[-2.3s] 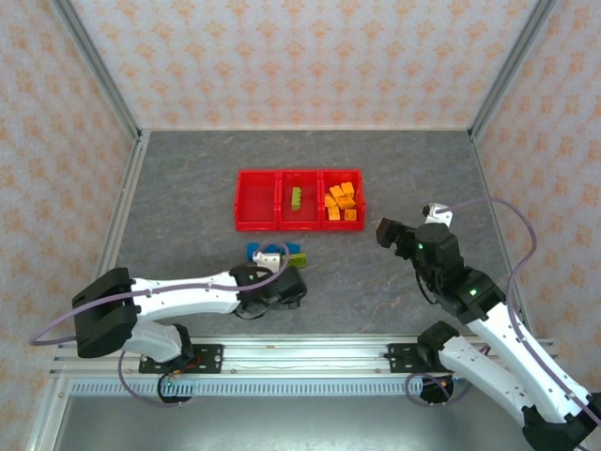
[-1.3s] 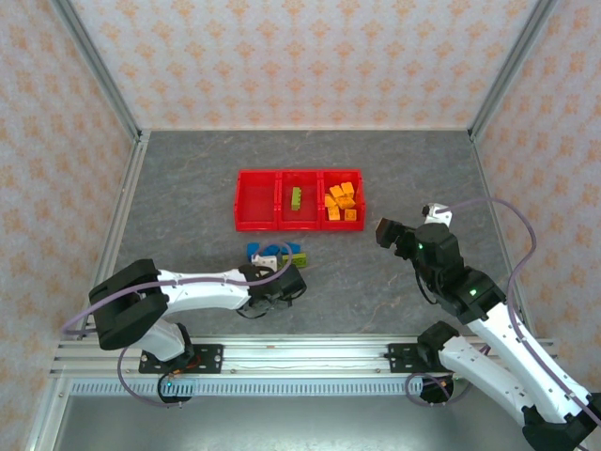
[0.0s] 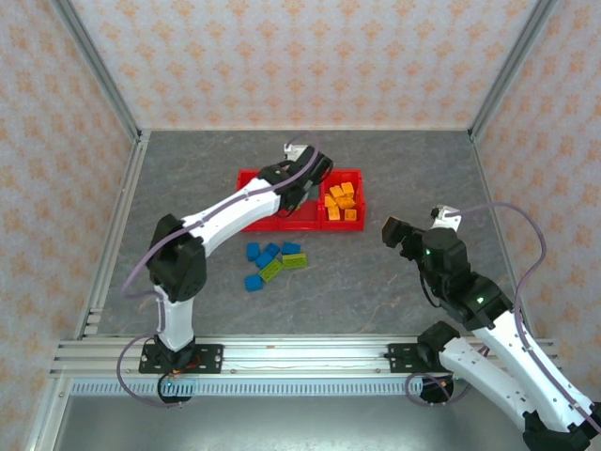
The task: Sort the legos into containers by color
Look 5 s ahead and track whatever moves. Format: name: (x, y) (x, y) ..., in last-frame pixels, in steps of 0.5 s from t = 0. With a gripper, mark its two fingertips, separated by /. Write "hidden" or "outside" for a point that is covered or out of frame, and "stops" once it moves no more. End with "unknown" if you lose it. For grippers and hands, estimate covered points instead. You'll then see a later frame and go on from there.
robot's left gripper: (288, 184)/(307, 183) (290, 197)/(308, 198) (283, 191)/(312, 191) (274, 213)/(307, 213) (279, 248)/(310, 248) (281, 255)/(311, 254) (286, 256)/(312, 256) (294, 257)/(313, 258) (295, 246)/(315, 247) (286, 177)/(307, 176) (291, 172)/(310, 172)

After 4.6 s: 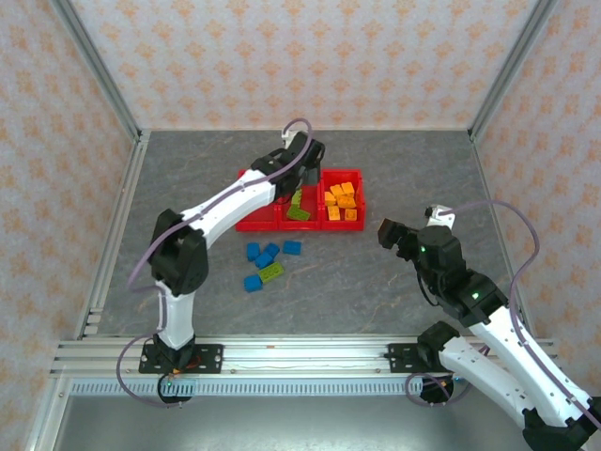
robot's left gripper: (290, 168)/(310, 168) (290, 173)/(309, 173) (280, 168)/(310, 167) (250, 186)/(286, 185) (271, 234)/(299, 239) (288, 242)/(311, 246) (287, 232)/(311, 235) (283, 236)/(305, 240) (284, 241)/(301, 244) (290, 237)/(304, 239) (255, 179)/(269, 178)

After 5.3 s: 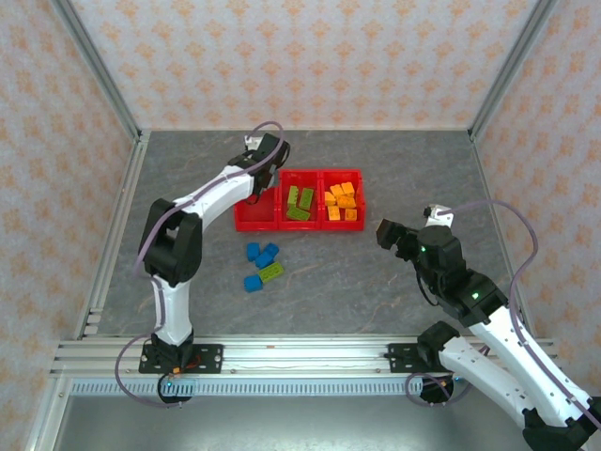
blue lego brick: (253, 251) (253, 251) (253, 251) hidden hidden hidden hidden hidden hidden (265, 210) hidden
robot's left gripper: (249, 174)/(262, 173) (240, 181)/(268, 179) (233, 196)/(262, 194) (230, 246)/(259, 244) (234, 251)/(265, 248) (233, 250)/(255, 247) (242, 248)/(252, 247) (236, 212)/(246, 210) (256, 198)/(266, 196) (248, 200)/(269, 196) (251, 224)/(284, 225)

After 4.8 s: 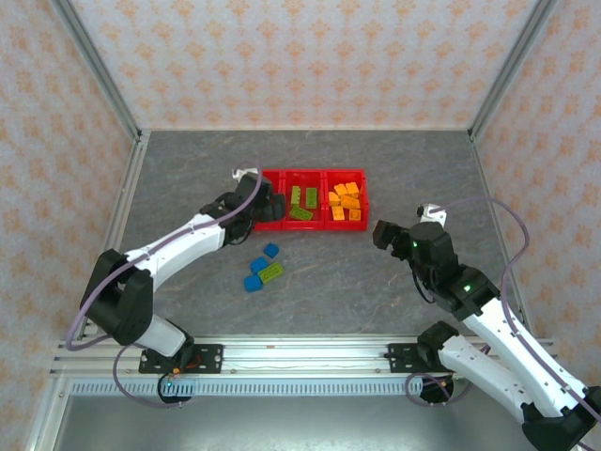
blue lego brick: (271, 250) hidden hidden hidden hidden hidden hidden hidden (269, 195) stops
robot's left gripper: (243, 204)/(276, 202) (256, 241)/(286, 246) (262, 246)/(284, 252) (266, 247)/(276, 249) (255, 208)/(266, 208) (257, 184)/(269, 183) (244, 177)/(275, 176) (224, 225)/(257, 224) (233, 265)/(259, 260) (245, 265)/(269, 258) (248, 267)/(267, 262)

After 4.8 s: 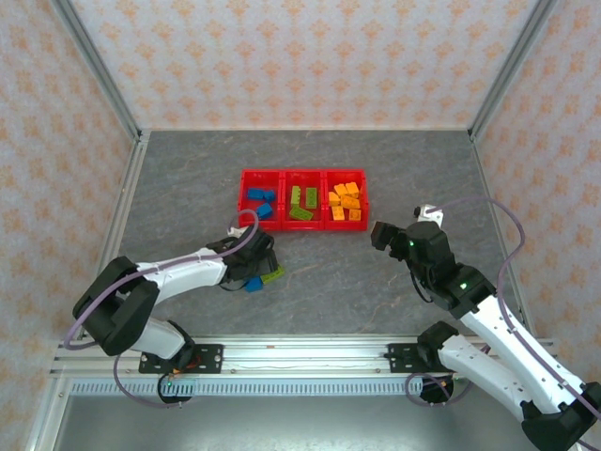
robot's left gripper: (247, 267)/(269, 261) (250, 266)/(264, 262) (256, 239)/(269, 236) (252, 196)/(265, 194) (249, 191)/(271, 187) (228, 200)/(262, 195) (229, 267)/(260, 263) (234, 283)/(259, 278) (236, 286)/(258, 282) (235, 287)/(249, 284) (235, 276)/(244, 273)

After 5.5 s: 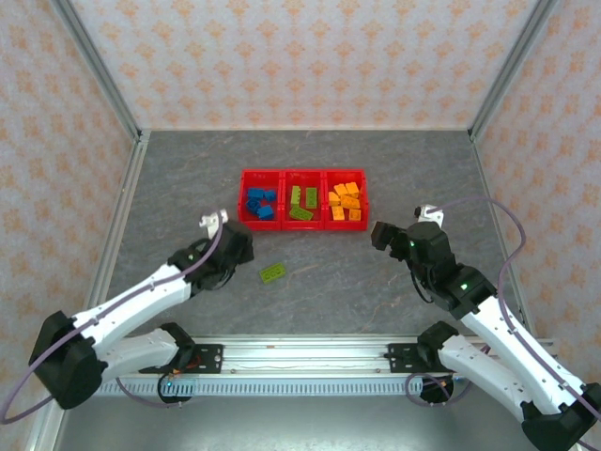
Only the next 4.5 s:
robot's left gripper: (233, 245)/(243, 241) (249, 187)/(258, 185) (248, 180)/(274, 176) (230, 175)/(265, 169) (238, 253)/(272, 253) (263, 262)/(292, 278) (269, 260)/(290, 275) (261, 265)/(281, 274) (266, 270)/(280, 274) (262, 265)/(271, 266)

